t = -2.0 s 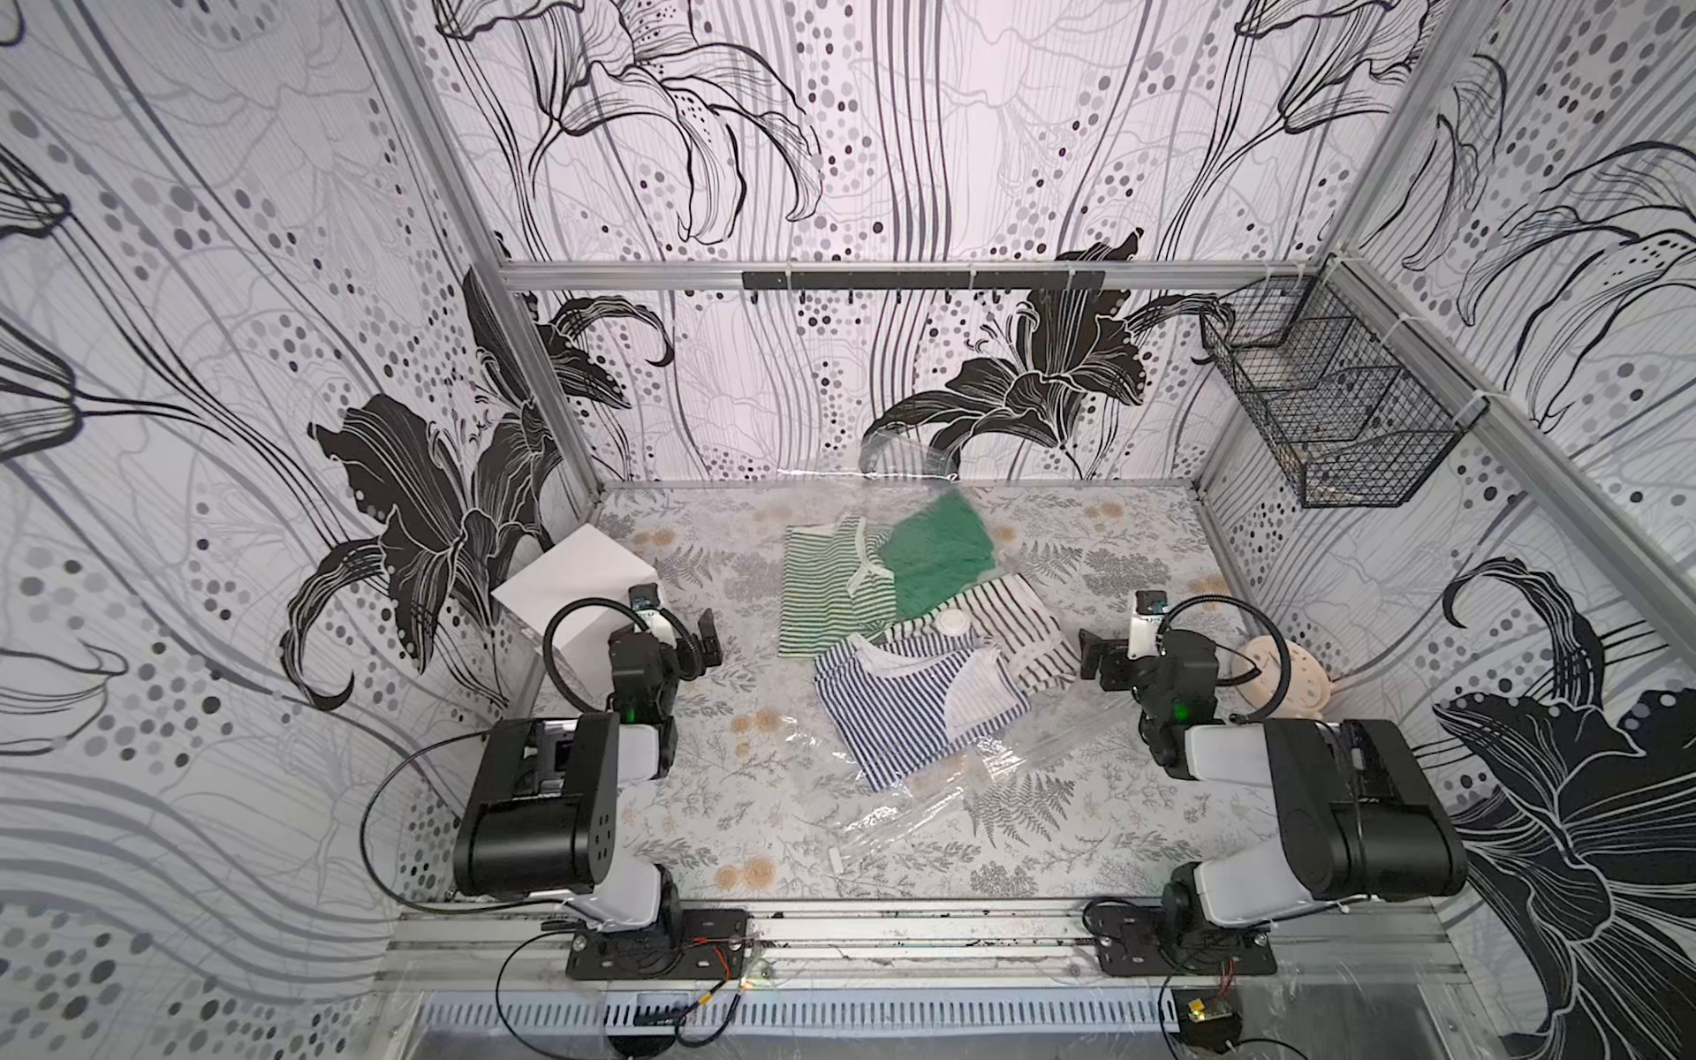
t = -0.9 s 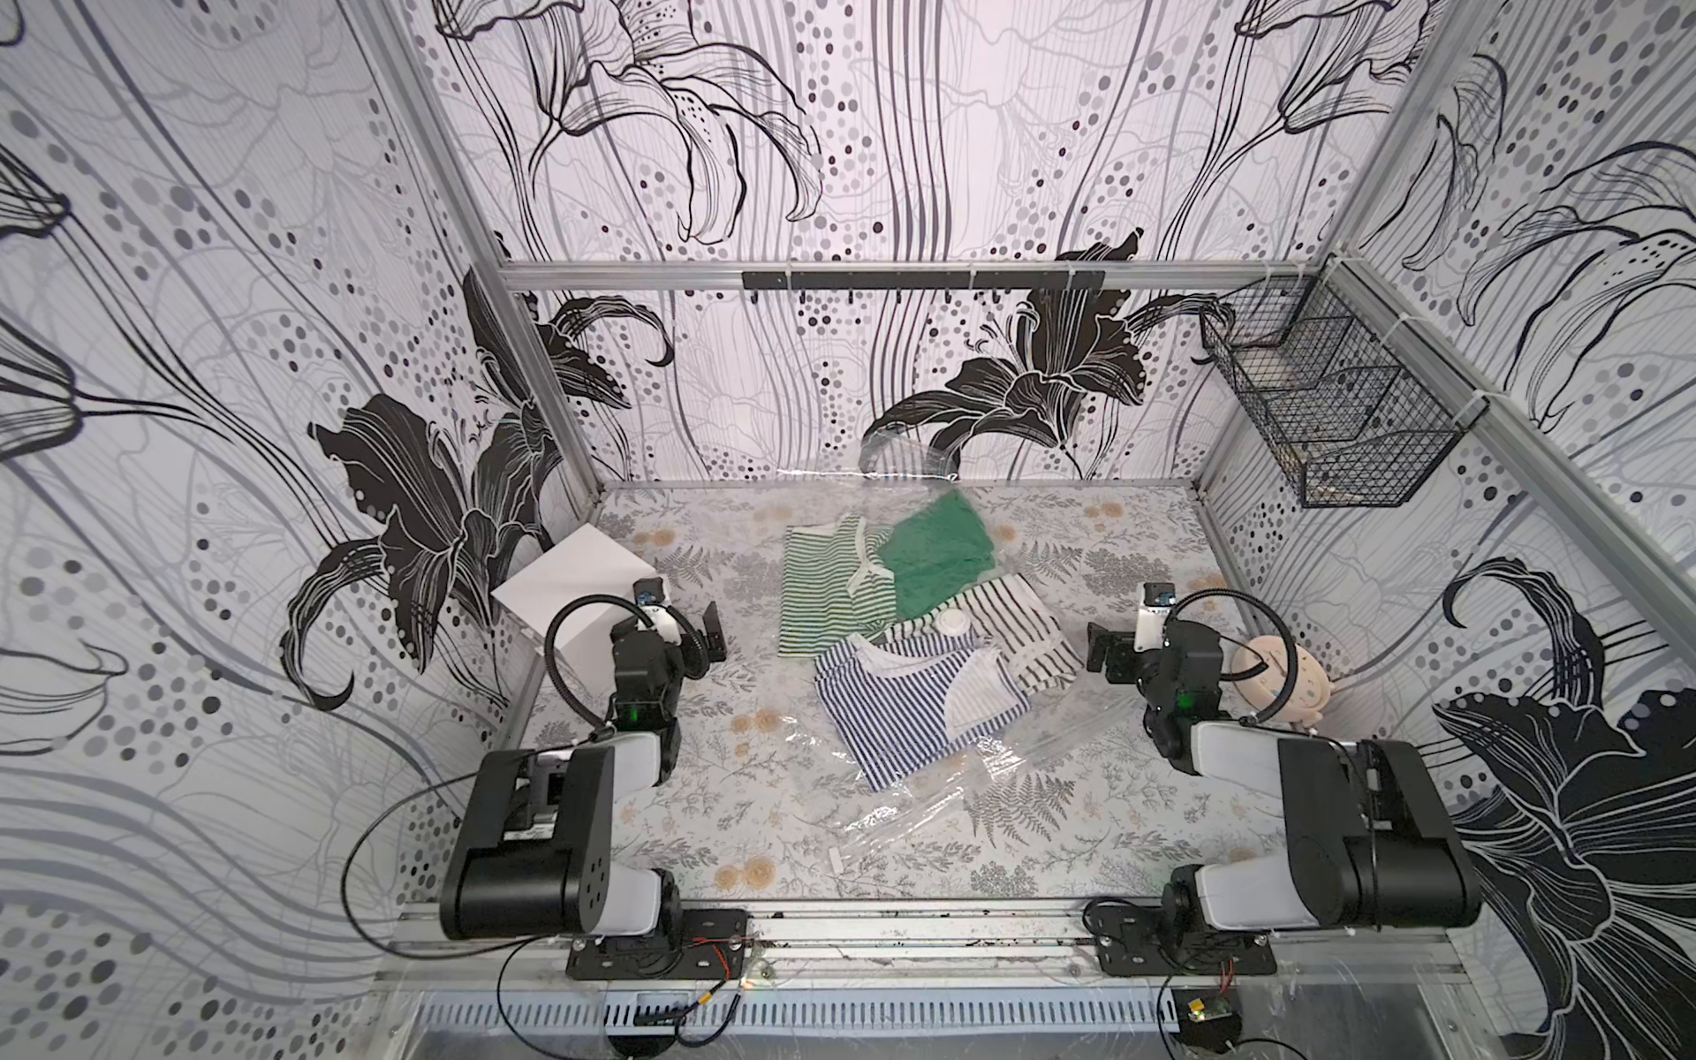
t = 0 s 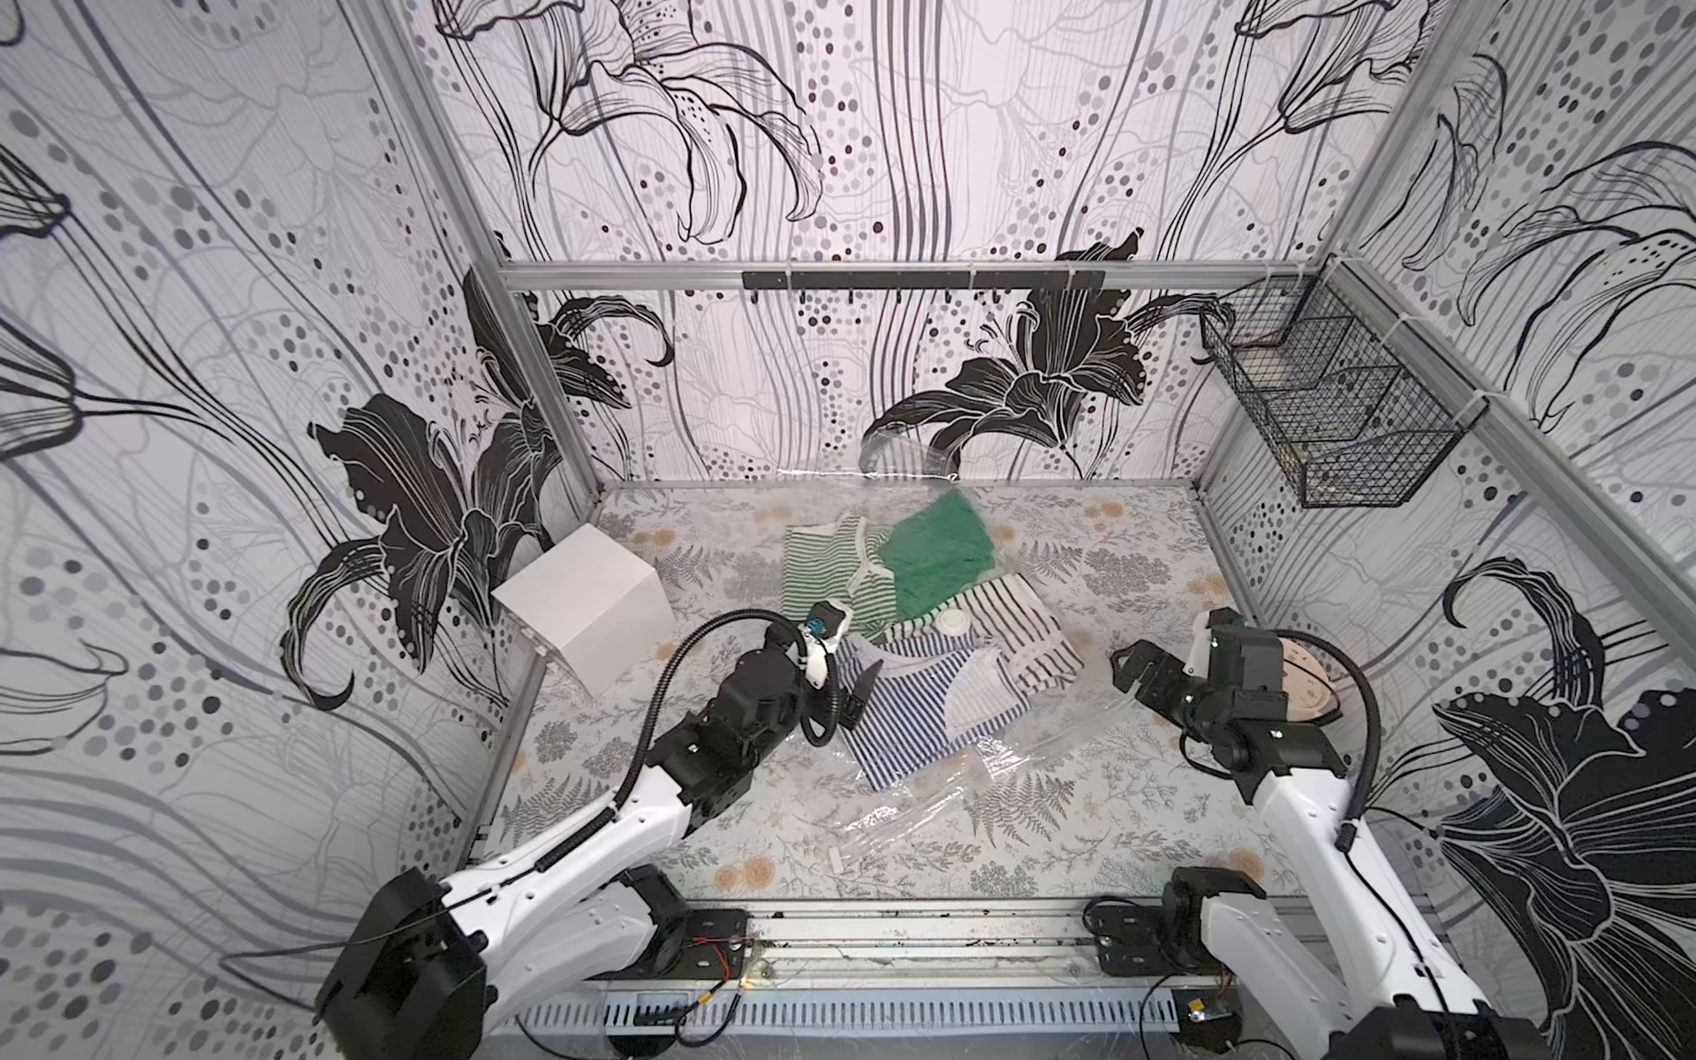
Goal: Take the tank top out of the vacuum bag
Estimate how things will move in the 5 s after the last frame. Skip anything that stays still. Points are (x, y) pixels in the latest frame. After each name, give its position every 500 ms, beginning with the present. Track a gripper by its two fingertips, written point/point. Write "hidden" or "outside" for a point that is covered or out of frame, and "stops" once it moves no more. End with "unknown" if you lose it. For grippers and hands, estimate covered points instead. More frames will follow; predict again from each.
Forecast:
clear plastic vacuum bag: (920, 652) (920, 652) (906, 631) (893, 625) (890, 625) (890, 625) (890, 625) (890, 625) (888, 617) stops
blue striped tank top: (914, 702) (914, 702) (920, 678) (922, 665) (922, 665) (919, 665) (912, 662) stops
black-and-white striped tank top: (991, 644) (991, 644) (986, 612) (975, 599) stops
solid green garment: (933, 551) (933, 551) (906, 538) stops
robot's left gripper: (827, 629)/(884, 669) (900, 675)/(945, 733) (924, 689)/(968, 749) (958, 688)/(999, 749) (961, 694)/(1001, 755) (964, 703)/(1005, 765) (976, 685)/(1019, 742) (984, 679)/(1011, 713) (994, 679)/(994, 679) (982, 664)/(982, 664) (986, 664)/(986, 664)
robot's right gripper: (1112, 657)/(1167, 690) (1081, 704)/(1105, 732) (1080, 635)/(1082, 637) (1077, 601)/(1108, 629) (1048, 670)/(1070, 695) (1022, 663)/(1034, 677) (1015, 655)/(1016, 655) (1011, 658)/(1012, 658) (1018, 645)/(1036, 665) (1045, 678)/(1063, 699) (997, 677)/(1014, 693)

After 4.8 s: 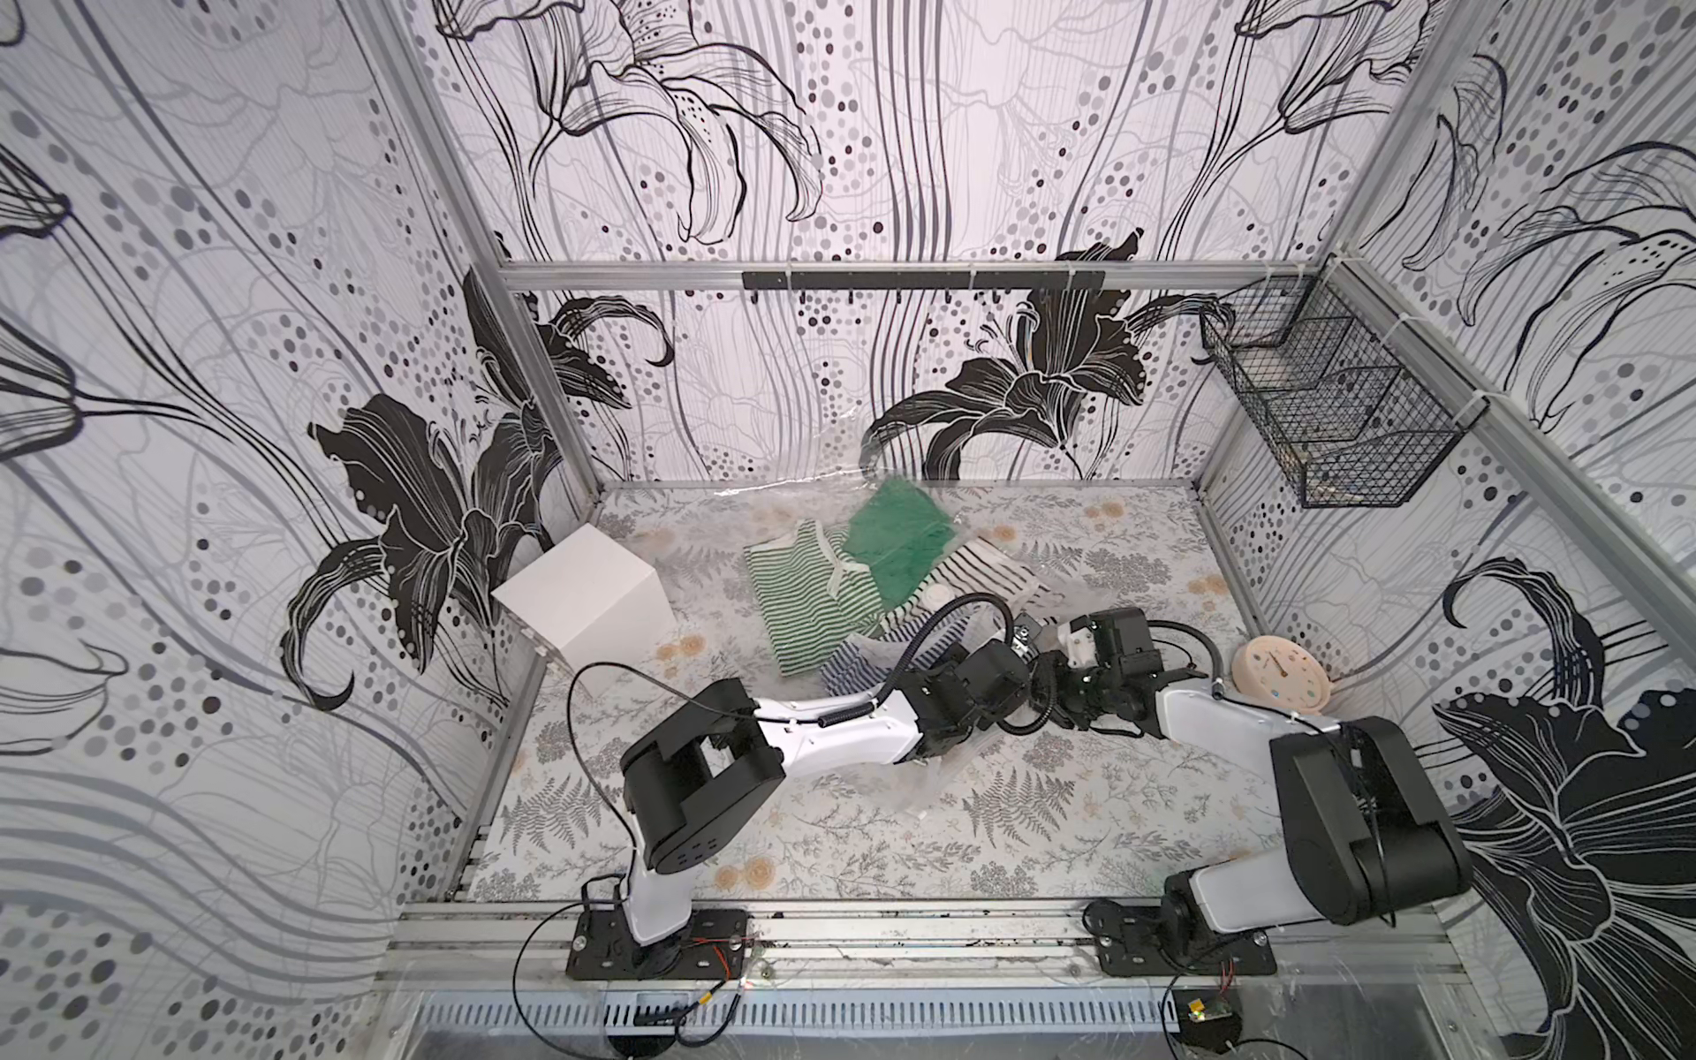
blue striped tank top: (906, 657) (906, 657) (908, 657) (926, 665) (958, 680) (991, 696) (1032, 709) (1076, 723) (1121, 736) (1143, 737) (1118, 712)
black-and-white striped tank top: (970, 602) (970, 602) (970, 602) (976, 606) (987, 613) (999, 621) (1004, 632) (1007, 646) (1009, 659) (963, 675) (959, 676)
robot's left gripper: (984, 663)/(984, 663) (986, 664)/(986, 664) (987, 664)/(987, 664) (987, 664)/(987, 664) (991, 656)/(991, 656) (990, 661)/(990, 661) (981, 657)/(981, 657) (961, 645)/(961, 645) (934, 634)/(934, 634) (881, 615)/(881, 615) (884, 612)/(884, 612)
robot's right gripper: (1005, 683)/(1022, 700) (1013, 654)/(1035, 671) (1009, 676)/(1025, 689) (985, 657)/(999, 670) (1000, 667)/(1002, 668) (1040, 674)/(1042, 675) (1108, 677)/(1110, 679) (1157, 704)/(1159, 707) (1206, 715)/(1208, 718) (1231, 717)/(1232, 719) (1164, 636)/(1201, 671)

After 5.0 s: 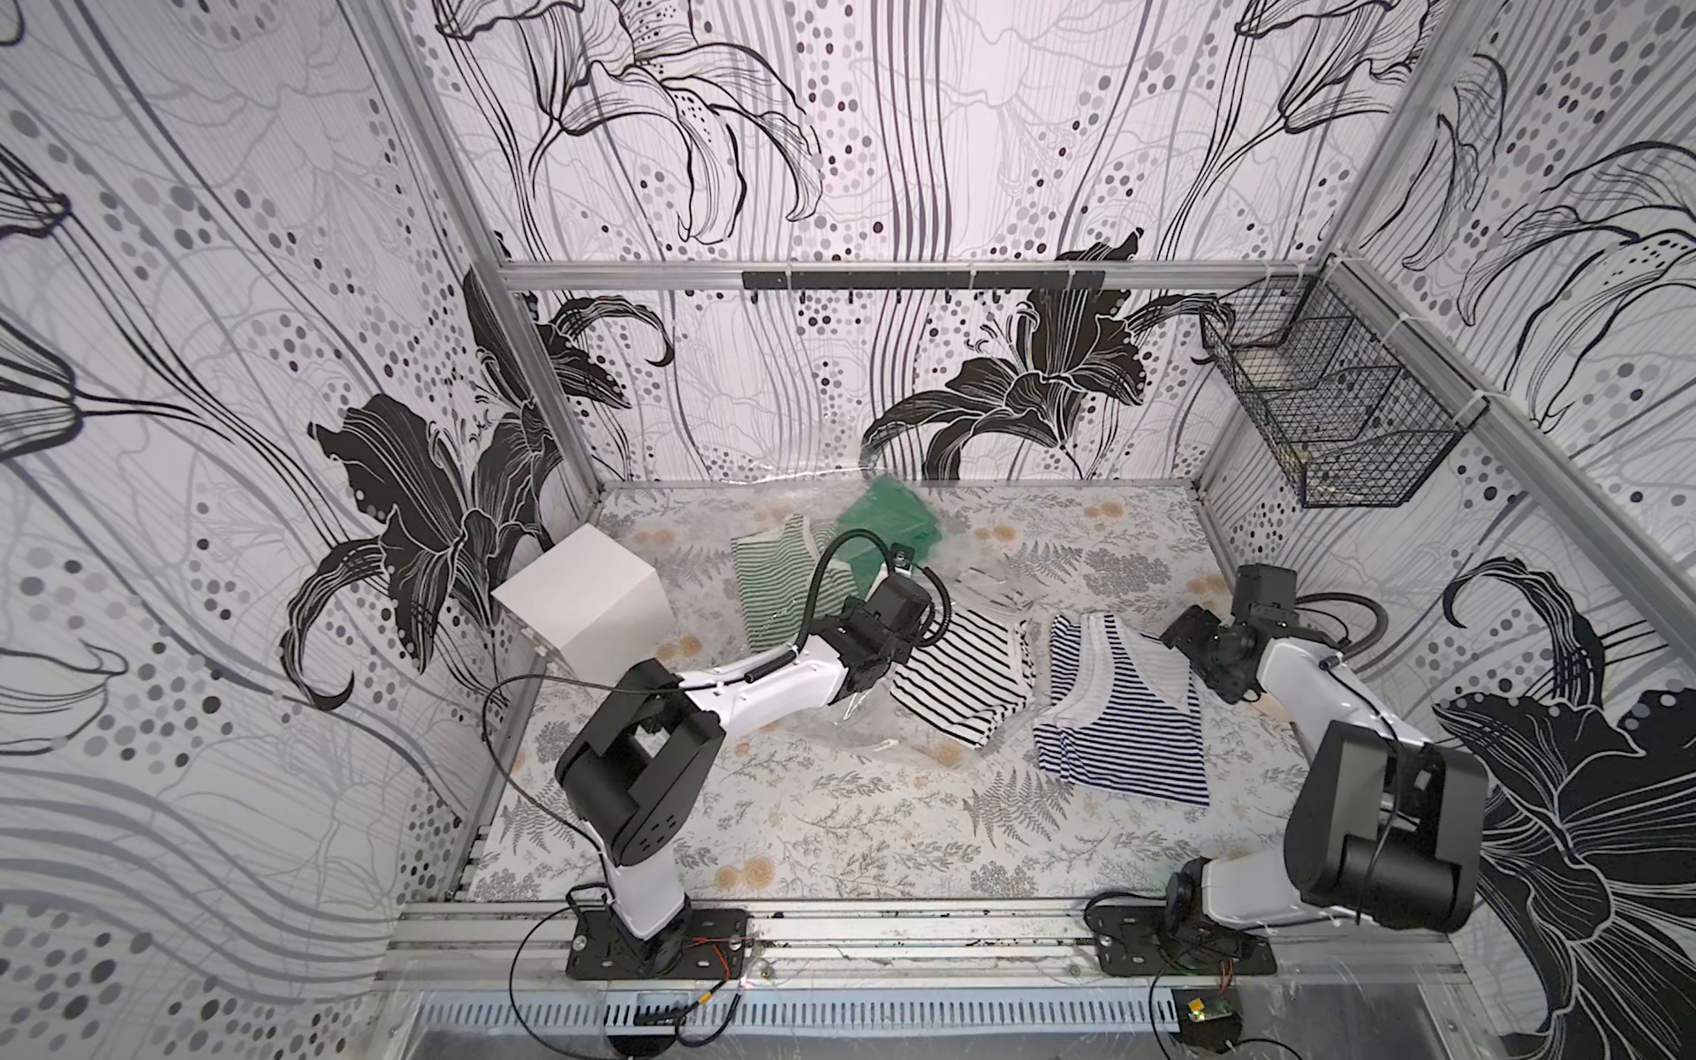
blue striped tank top: (1116, 710) (1116, 710) (1113, 676) (1102, 635) (1092, 594) stops
black-and-white striped tank top: (959, 676) (970, 676) (983, 665) (994, 657) (1004, 649) stops
robot's left gripper: (886, 613)/(886, 613) (913, 627)/(913, 627) (929, 630)/(929, 630) (947, 618)/(947, 618) (965, 618)/(965, 618) stops
robot's right gripper: (1168, 636)/(1208, 673) (1109, 708)/(1142, 734) (1085, 669)/(1107, 687) (1085, 608)/(1112, 627) (1047, 664)/(1071, 686) (1012, 669)/(1033, 689) (1026, 667)/(1050, 687) (1019, 663)/(1044, 685) (1017, 659)/(1031, 671) (1014, 651)/(1030, 663) (1021, 650)/(1022, 651)

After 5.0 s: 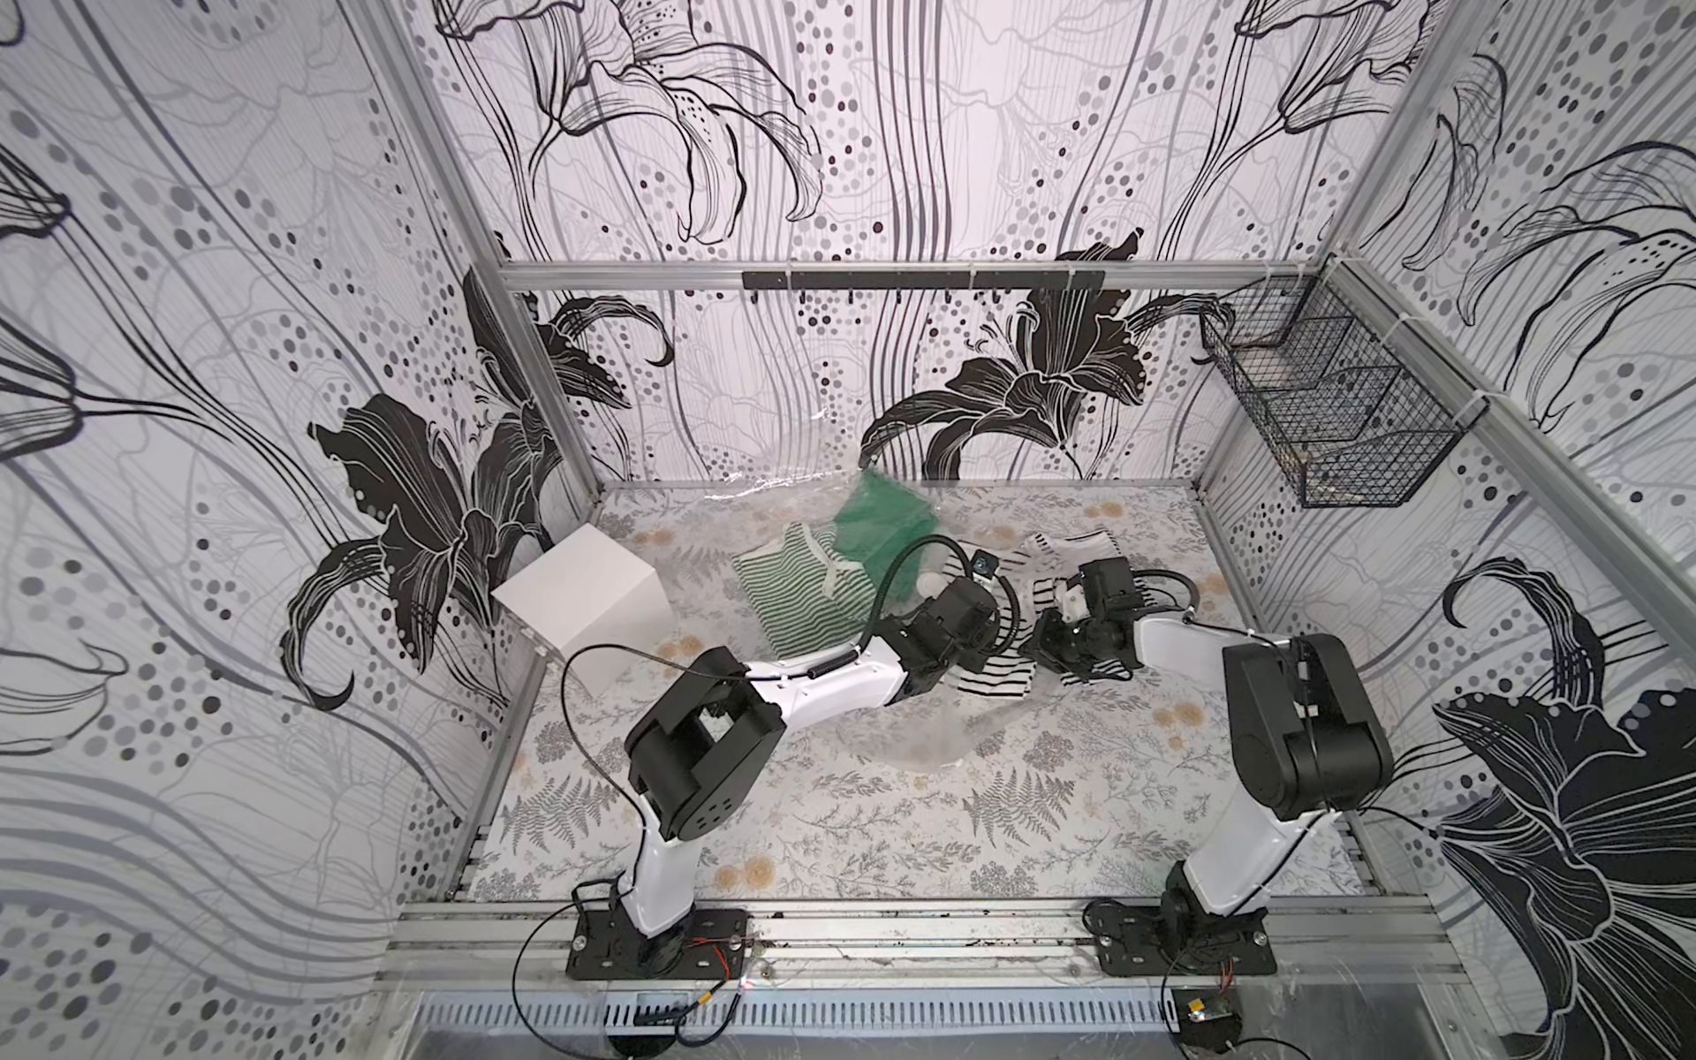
blue striped tank top: (1092, 594) (1092, 594) (1100, 599) (1098, 600) (1096, 601) (1094, 602) (1092, 588) (1076, 564) stops
black-and-white striped tank top: (1004, 636) (1028, 655) (1092, 700) (1115, 719) (1138, 738) (1161, 758) stops
robot's left gripper: (972, 620)/(972, 620) (957, 629)/(957, 629) (940, 628)/(940, 628) (921, 628)/(921, 628) (918, 631)/(918, 631) (915, 629)/(915, 629) (912, 630)/(912, 630) (913, 630)/(913, 630) (922, 633)/(922, 633) (942, 609)/(942, 609) (959, 596)/(959, 596)
robot's right gripper: (1021, 650)/(1022, 651) (1064, 662)/(1066, 663) (1147, 709)/(1149, 711) (1202, 753)/(1204, 755) (1157, 685)/(1205, 725) (1072, 636)/(1101, 652) (1046, 595)/(1070, 608) (1038, 573)/(1068, 588) (1016, 623)/(1047, 640) (958, 648)/(985, 664) (919, 607)/(941, 623)

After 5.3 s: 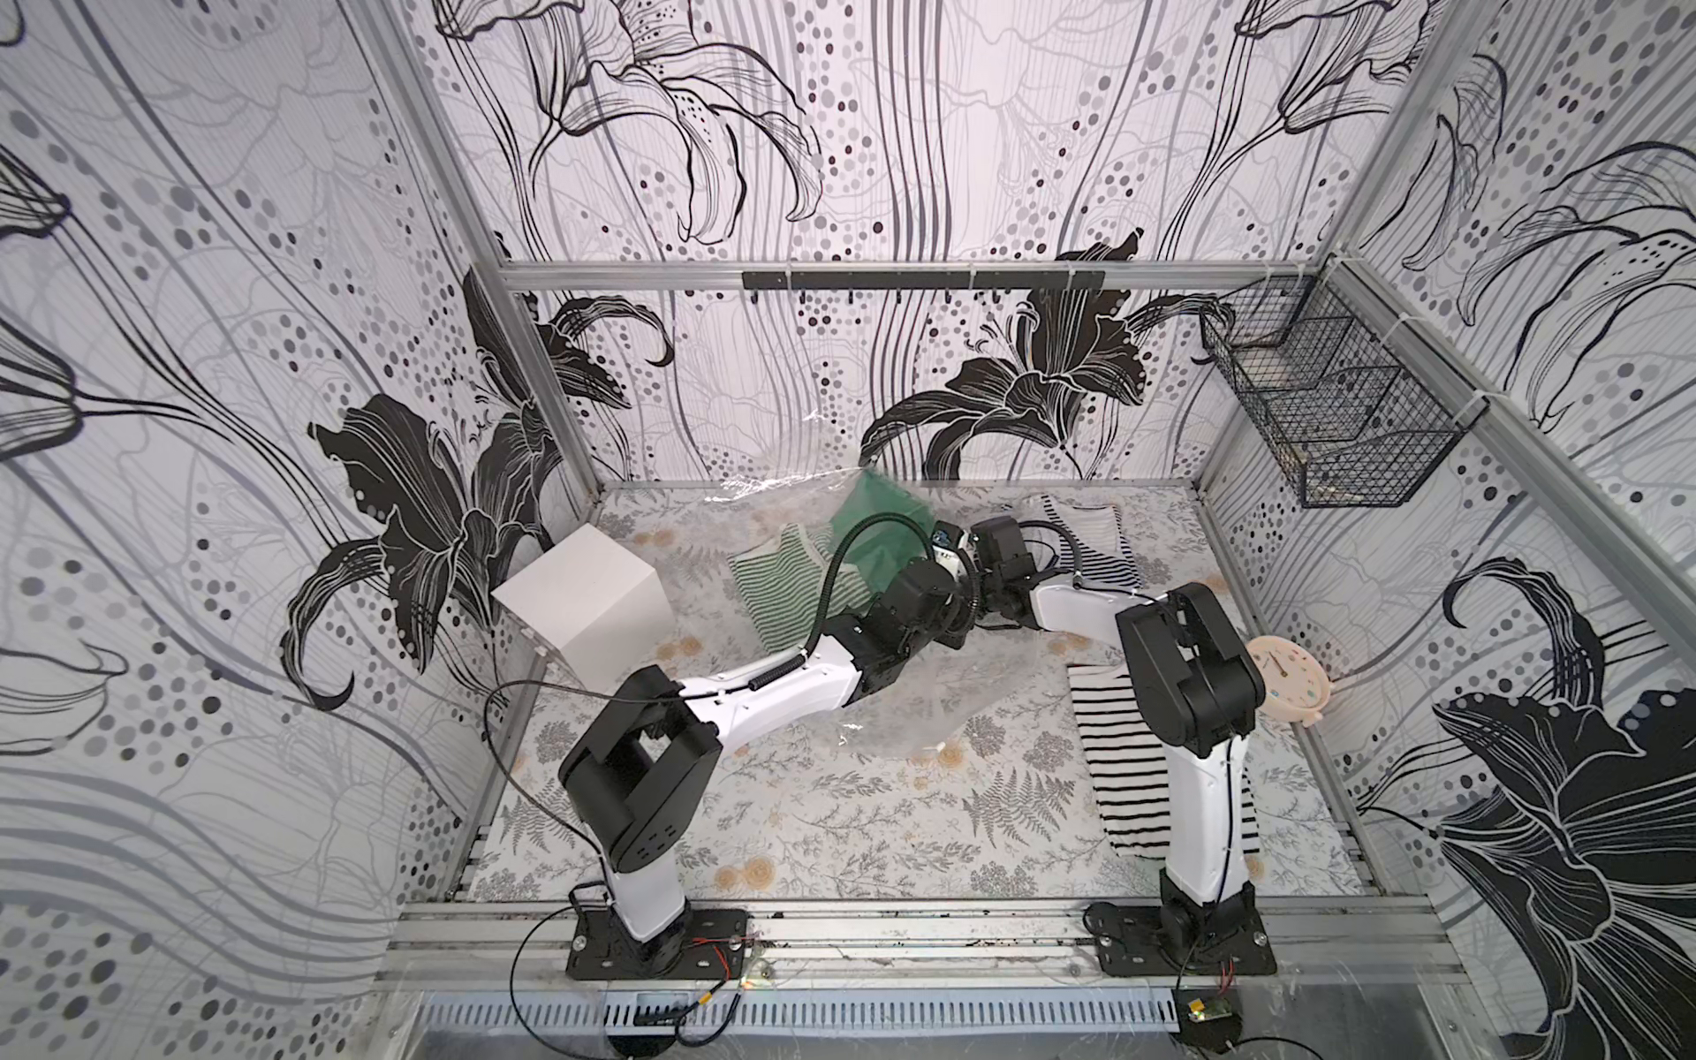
green striped tank top: (795, 591) (793, 591) (788, 591) (787, 591) (806, 605) (829, 622) (842, 632) (842, 642) (871, 659) (899, 664) (915, 666)
solid green garment: (880, 533) (880, 533) (876, 531) (870, 528) (881, 534) (895, 542) (902, 546) (896, 552) (900, 561) stops
robot's left gripper: (963, 593)/(963, 593) (966, 585)/(966, 585) (956, 581)/(956, 581) (957, 591)/(957, 591) (946, 607)/(946, 607) (939, 604)/(939, 604) (938, 604)/(938, 604) (904, 604)/(904, 604) (886, 617)/(886, 617) (895, 621)/(895, 621) (933, 625)/(933, 625)
robot's right gripper: (896, 593)/(915, 608) (885, 630)/(904, 643) (862, 615)/(880, 627) (871, 623)/(873, 624) (891, 640)/(892, 641) (938, 647)/(939, 647) (923, 673)/(925, 674) (907, 663)/(908, 664) (964, 643)/(965, 645) (980, 607)/(981, 608) (948, 639)/(974, 650)

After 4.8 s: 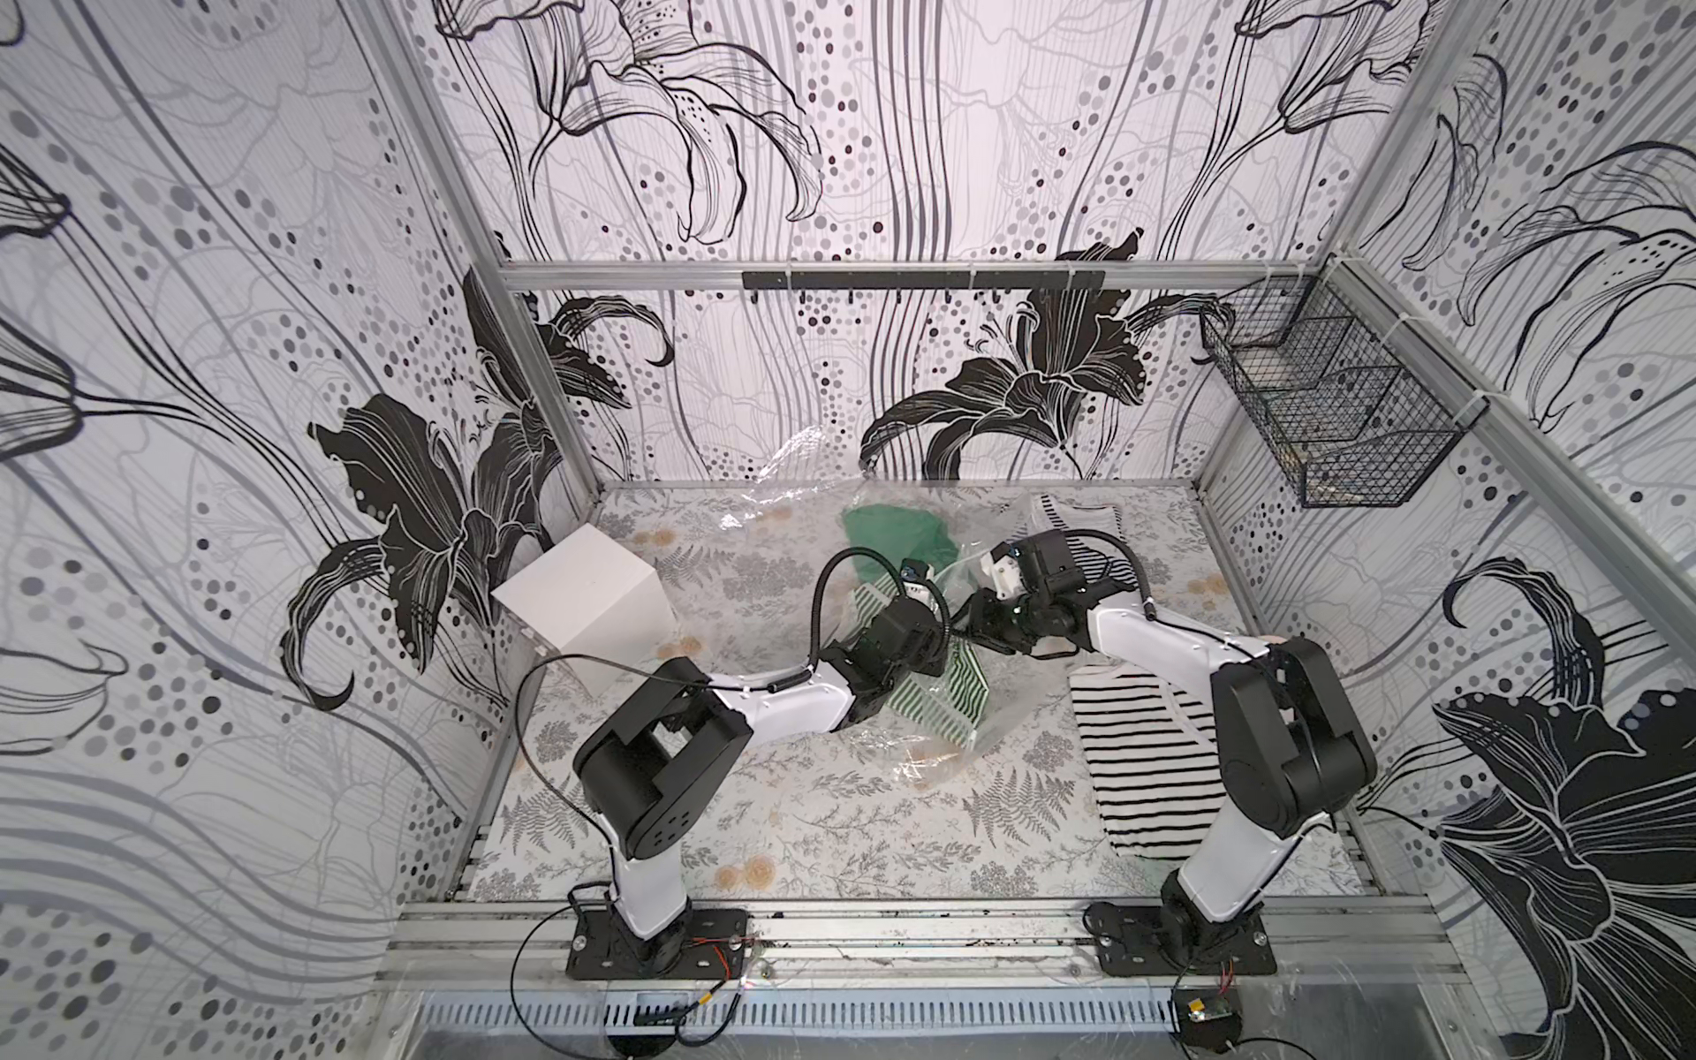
green striped tank top: (914, 665) (916, 669) (909, 668) (893, 656) (941, 655) (957, 667) (999, 684) (1043, 712) (1022, 718) (1006, 730) (1050, 718)
solid green garment: (909, 567) (912, 572) (912, 575) (902, 564) (915, 573) (930, 576) (937, 580) (947, 587) (937, 577) (919, 573) (898, 563)
robot's left gripper: (932, 624)/(932, 624) (932, 625)/(932, 625) (932, 625)/(932, 625) (954, 635)/(954, 635) (946, 665)/(946, 665) (962, 665)/(962, 665) (963, 667)/(963, 667) (933, 655)/(933, 655) (887, 613)/(887, 613) (829, 591)/(829, 591) (792, 573)/(792, 573)
robot's right gripper: (947, 627)/(964, 634) (965, 670)/(998, 679) (966, 679)/(969, 680) (951, 641)/(952, 641) (994, 622)/(995, 623) (967, 648)/(968, 649) (1029, 644)/(1031, 645) (1124, 726)/(1125, 728) (1094, 750)/(1096, 752) (1081, 767)/(1083, 768) (1122, 728)/(1124, 730)

